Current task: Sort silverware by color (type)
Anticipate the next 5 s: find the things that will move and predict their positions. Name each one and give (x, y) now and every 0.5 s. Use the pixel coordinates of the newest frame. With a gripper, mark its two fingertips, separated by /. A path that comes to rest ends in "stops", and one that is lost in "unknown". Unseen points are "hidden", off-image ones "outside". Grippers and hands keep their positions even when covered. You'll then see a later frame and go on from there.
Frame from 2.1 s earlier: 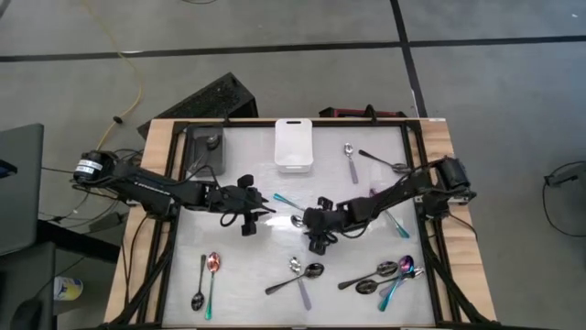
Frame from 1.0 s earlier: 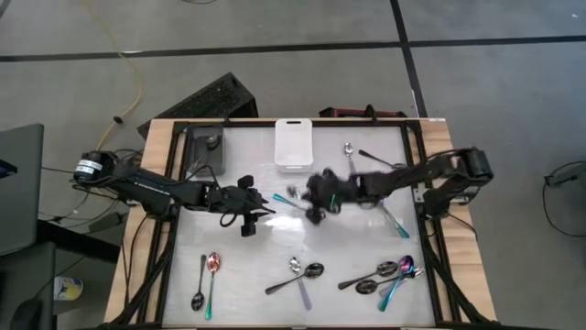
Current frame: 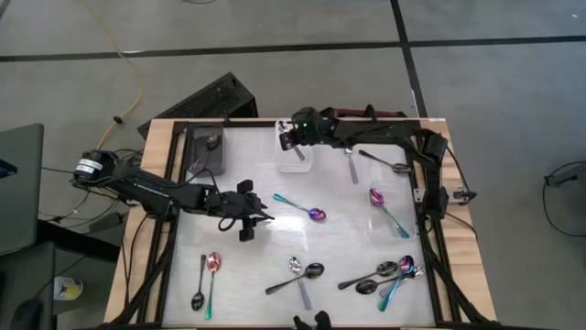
iridescent rainbow spoon: (302, 208) (302, 208) (302, 208) (302, 208) (302, 208) (302, 208) (302, 208) (301, 207) (297, 195) (283, 186) (271, 188)
robot's left gripper: (268, 208)/(268, 218) (268, 208)/(269, 217) (268, 208)/(268, 218) (267, 210)/(268, 219) (270, 209)/(270, 218) (290, 207)/(289, 216) (304, 204)/(302, 212) (299, 206)/(299, 208) (300, 191)/(300, 191) (273, 184)/(273, 184) (270, 191)/(270, 191)
robot's right gripper: (286, 136)/(288, 135) (289, 135)/(290, 134) (287, 135)/(293, 133) (326, 146)/(332, 140) (340, 192)/(345, 185) (331, 213)/(335, 204) (333, 219)/(337, 210) (333, 214)/(336, 205) (332, 221)/(335, 211) (290, 221)/(292, 209) (267, 206)/(269, 195)

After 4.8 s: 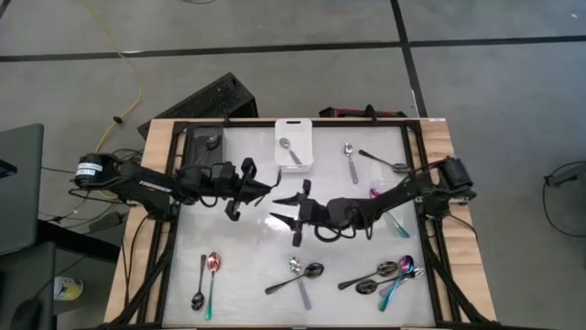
iridescent rainbow spoon: (270, 188) (272, 187) (273, 179) (280, 179) (322, 184) (380, 198) (389, 203) (385, 206) (379, 209) (378, 212) (376, 214)
robot's left gripper: (270, 189)/(270, 189) (272, 187)/(272, 187) (272, 180)/(272, 180) stops
robot's right gripper: (270, 212)/(273, 200) (264, 199)/(267, 188) (266, 184)/(267, 180) (271, 182)/(272, 181) (323, 197)/(323, 196) (390, 211)/(391, 211) (399, 217)/(400, 217) (397, 219)/(398, 219) (394, 223)/(403, 217) (379, 222)/(387, 215) (378, 217)/(385, 211)

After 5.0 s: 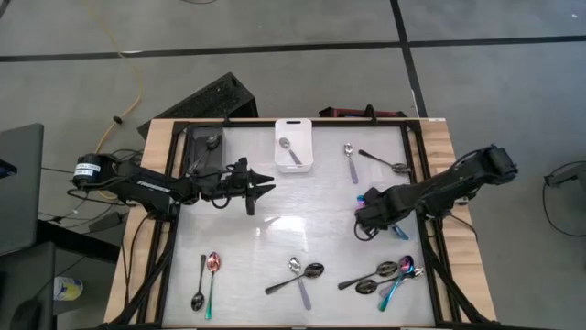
iridescent rainbow spoon: (376, 214) (376, 213) (378, 209) (392, 210) stops
robot's left gripper: (274, 179)/(276, 185) (274, 180)/(276, 185) (274, 180)/(276, 186) (274, 180)/(276, 186) (274, 180)/(276, 186) (274, 180)/(276, 186) (274, 180)/(276, 186) (274, 181)/(275, 187) (266, 202)/(265, 207) (255, 254)/(252, 260) (281, 272)/(279, 279)
robot's right gripper: (378, 217)/(385, 211) (380, 211)/(381, 209) (378, 208)/(379, 207) (388, 208)/(389, 208) (386, 210)/(387, 209) (387, 209)/(389, 208) (389, 211)/(395, 208) (378, 212)/(383, 208) (348, 215)/(349, 208) (331, 222)/(331, 214) (328, 227)/(328, 219)

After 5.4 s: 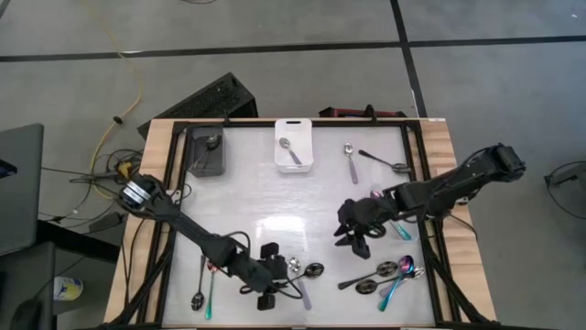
black spoon: (298, 278) (298, 278) (291, 264) (285, 251) (278, 241) (274, 242) (270, 244) (276, 245) (287, 236) (286, 229) (285, 227)
robot's left gripper: (289, 280)/(288, 287) (293, 276)/(293, 283) (293, 276)/(293, 282) (292, 264)/(292, 264) (278, 251)/(278, 251) (270, 246)/(270, 246) (271, 245)/(271, 245) (271, 244)/(270, 247) (279, 228)/(280, 233) (286, 234)/(287, 239) (285, 234)/(285, 234)
robot's right gripper: (335, 245)/(334, 236) (336, 247)/(335, 238) (334, 241)/(333, 232) (333, 240)/(333, 231) (321, 240)/(320, 229) (302, 241)/(300, 231) (290, 243)/(288, 235) (290, 234)/(290, 233) (299, 226)/(299, 225) (294, 218)/(294, 217) (295, 217)/(295, 217)

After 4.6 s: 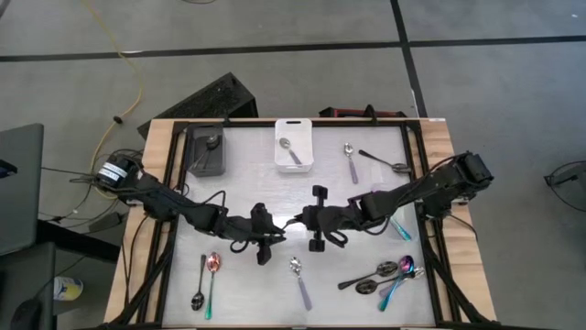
black spoon: (286, 227) (285, 227) (276, 208) (236, 163) (209, 143) (206, 146) stops
robot's left gripper: (286, 233)/(287, 238) (284, 234)/(284, 234) (279, 220)/(279, 220) (234, 166)/(234, 166) (206, 149)/(206, 149) (209, 146)/(209, 146) (205, 146)/(209, 147) (214, 134)/(221, 136) (277, 191)/(279, 200) (294, 240)/(292, 250) (301, 246)/(299, 256)
robot's right gripper: (295, 217)/(295, 217) (295, 218)/(295, 216) (304, 224)/(305, 211) (323, 236)/(322, 222) (322, 241)/(321, 228) (321, 239)/(321, 226) (322, 239)/(322, 226) (324, 241)/(324, 228) (335, 266)/(335, 253) (387, 301)/(395, 291) (393, 286)/(397, 273)

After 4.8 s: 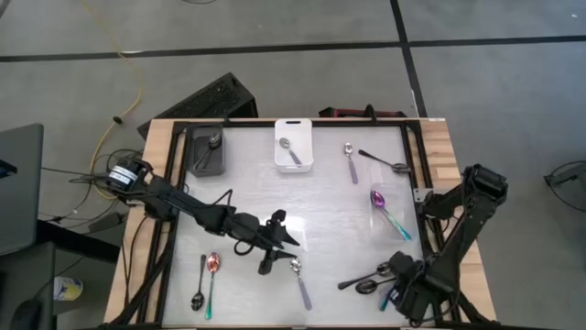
black spoon: (384, 282) (384, 282) (384, 282) (381, 280) (355, 262) (335, 283) (317, 280) (299, 253) (287, 244) (255, 182) (249, 175)
iridescent rainbow spoon: (397, 280) (397, 280) (397, 280) (398, 285) (398, 295) stops
robot's left gripper: (300, 246)/(298, 256) (301, 245)/(299, 255) (301, 243)/(299, 253) (301, 244)/(299, 254) (298, 246)/(296, 256) (297, 263)/(294, 273) (305, 271)/(300, 282) (308, 255)/(307, 261) (304, 250)/(304, 250) (259, 195)/(259, 195) (235, 174)/(235, 174)
robot's right gripper: (404, 286)/(413, 276) (384, 286)/(384, 272) (382, 286)/(382, 273) (380, 281)/(380, 281) (346, 256)/(346, 255) (329, 280)/(329, 279) (293, 274)/(293, 274) (288, 254)/(288, 253) (297, 251)/(297, 242) (316, 247)/(316, 231) (312, 249)/(313, 234)

